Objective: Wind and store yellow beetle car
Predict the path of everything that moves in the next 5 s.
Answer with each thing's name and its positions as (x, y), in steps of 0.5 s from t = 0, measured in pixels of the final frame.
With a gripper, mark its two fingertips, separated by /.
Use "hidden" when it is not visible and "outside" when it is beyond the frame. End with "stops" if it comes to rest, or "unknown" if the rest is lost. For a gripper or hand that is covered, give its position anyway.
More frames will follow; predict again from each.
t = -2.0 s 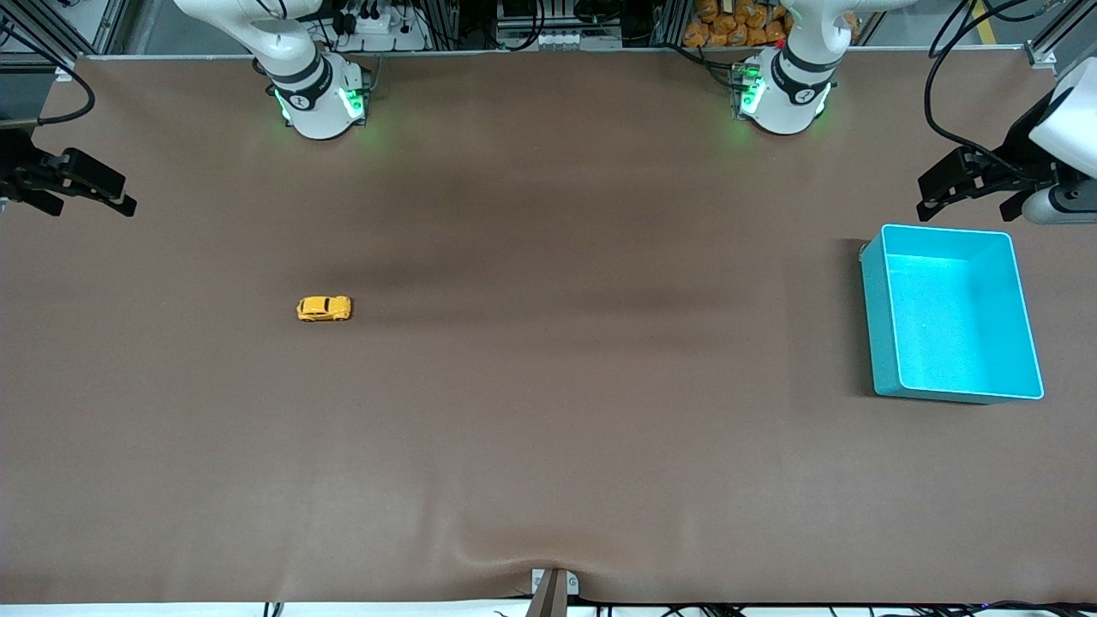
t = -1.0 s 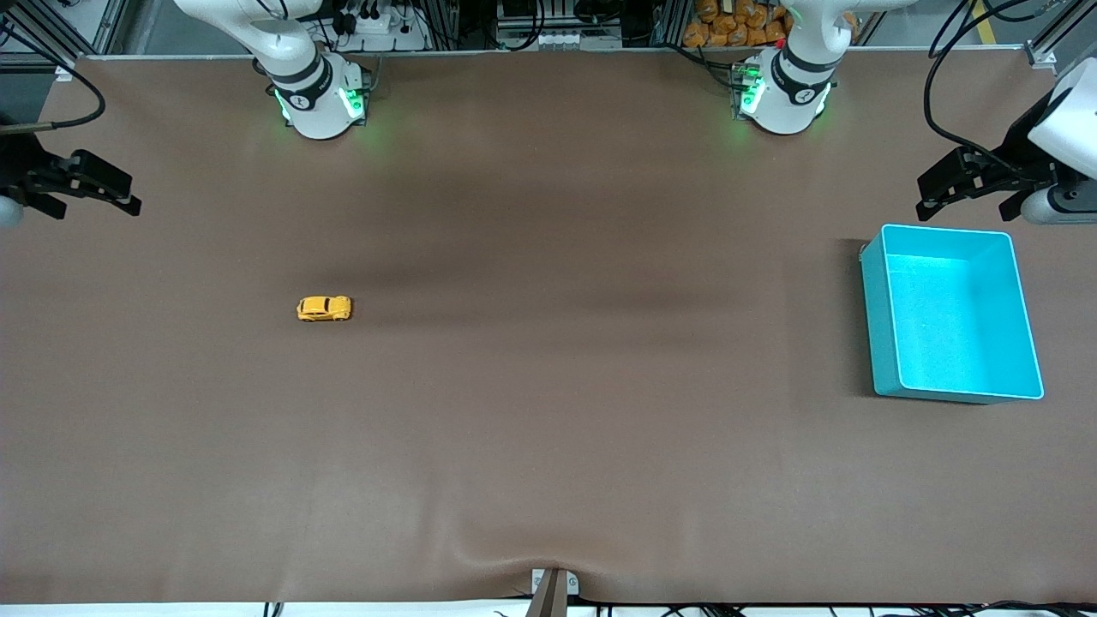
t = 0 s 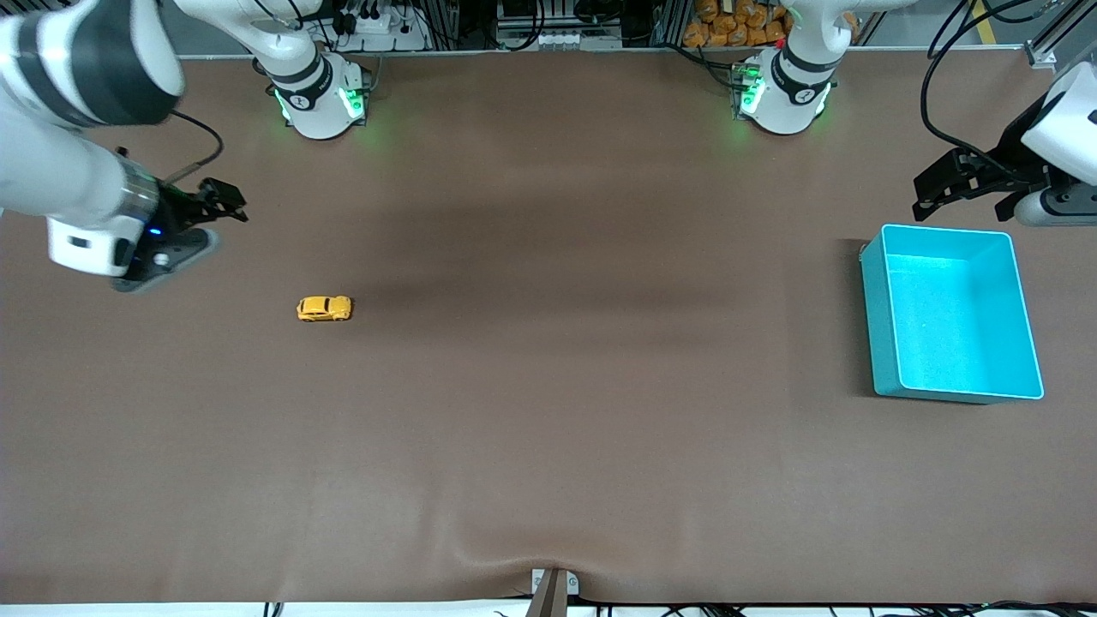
yellow beetle toy car: (324, 308) (324, 308) (324, 308) (324, 308) (324, 308) (324, 308) (324, 308) (324, 308) (322, 308) (314, 308) (301, 308)
robot's right gripper: (188, 246)/(240, 216) (257, 273)/(291, 232) (287, 298)/(303, 256) (301, 314)/(308, 279) (313, 318)/(319, 288) (318, 317)/(323, 287) (320, 317)/(324, 288) (322, 314)/(325, 294) (320, 314)/(323, 295) (314, 315)/(317, 296) (298, 316)/(301, 297)

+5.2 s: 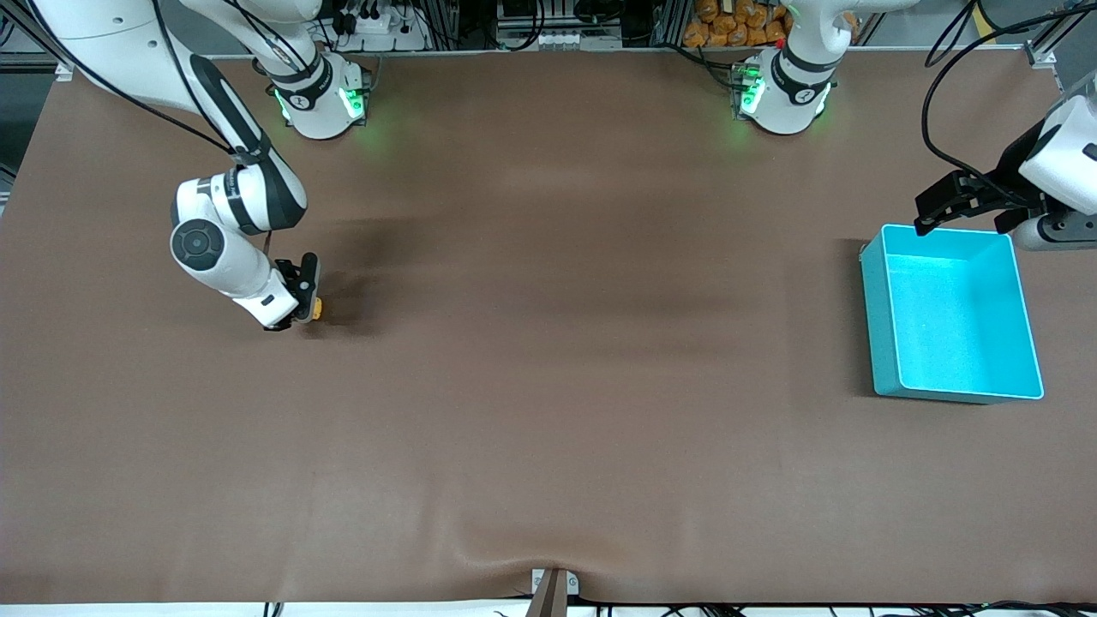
yellow beetle toy car: (295, 308) (279, 309) (264, 310) (267, 310) (331, 311) (418, 310) (577, 301) (736, 292) (821, 287) (829, 286) (835, 284)
robot's left gripper: (921, 229)/(994, 227) (922, 229)/(995, 227) (932, 231)/(1007, 227) (929, 230)/(1004, 227) (929, 230)/(1004, 227) (928, 231)/(1003, 227) (928, 231)/(1002, 228) (922, 234)/(995, 231) (916, 238)/(989, 235) (885, 257)/(948, 245) (838, 316)/(881, 288)
robot's right gripper: (293, 316)/(296, 297) (273, 317)/(276, 298) (254, 318)/(258, 299) (249, 319)/(253, 299) (221, 338)/(231, 296) (203, 343)/(216, 300) (194, 340)/(209, 298) (184, 346)/(202, 302) (122, 344)/(153, 296) (114, 295)/(169, 261) (76, 263)/(146, 246)

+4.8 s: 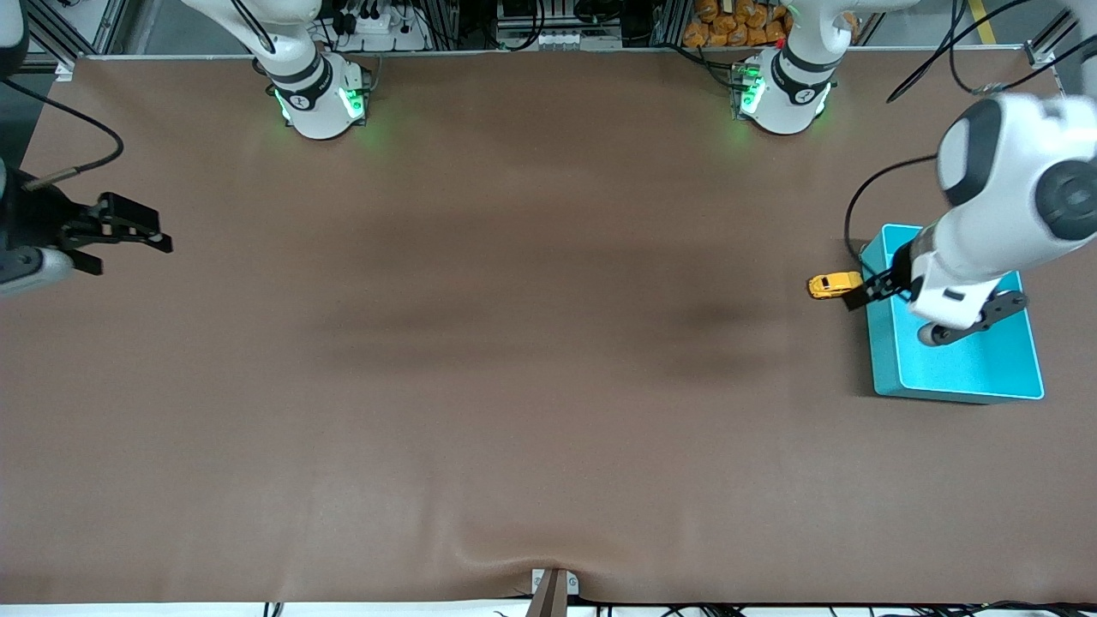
yellow beetle toy car: (835, 284) (835, 284) (835, 284) (835, 284) (835, 284) (835, 285) (835, 286) (834, 287) (831, 291) (846, 294) (886, 296)
robot's left gripper: (852, 299)/(902, 276) (830, 323)/(865, 290) (830, 328)/(848, 287) (848, 326)/(856, 283) (838, 311)/(845, 269) (833, 309)/(839, 267) (840, 308)/(844, 267) (838, 299)/(840, 276) (837, 301)/(840, 280) (835, 306)/(839, 285) (869, 318)/(875, 295)
robot's right gripper: (105, 267)/(169, 246) (45, 244)/(122, 232) (62, 229)/(134, 224) stops

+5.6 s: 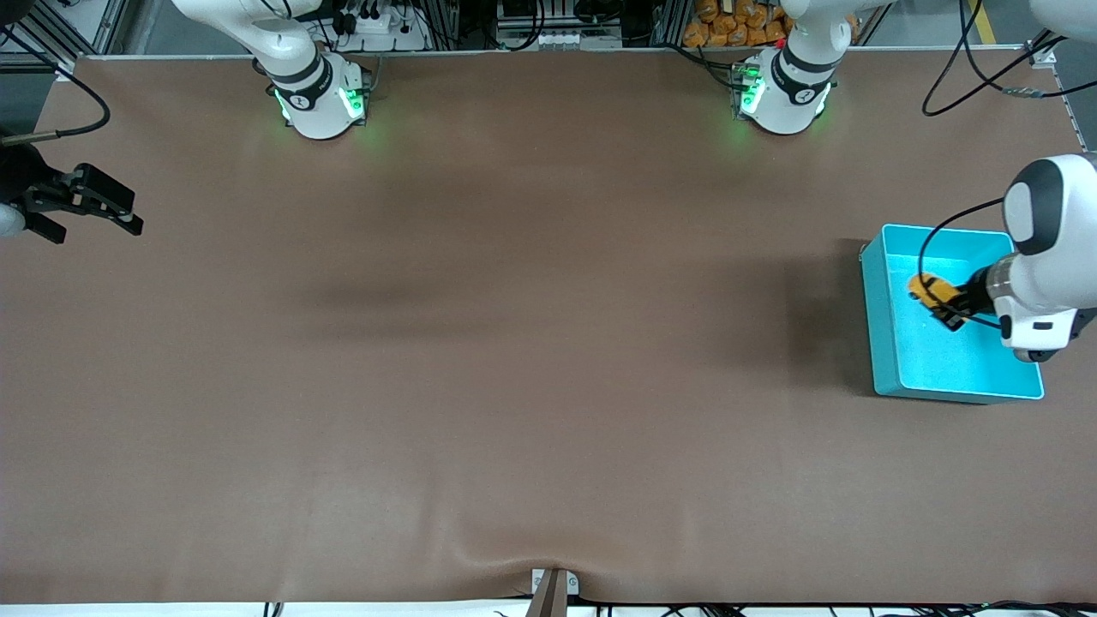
yellow beetle toy car: (934, 298) (964, 317) (958, 322) (950, 324) (941, 324) stops
robot's left gripper: (937, 312)/(956, 294) (959, 329)/(982, 318) (948, 330)/(972, 326) (940, 331)/(964, 328) (931, 331)/(957, 328) (926, 340)/(974, 334) (964, 339)/(1019, 329) (1036, 298)/outside (968, 242)/(1047, 241) (894, 213)/(972, 212) (879, 210)/(953, 214)

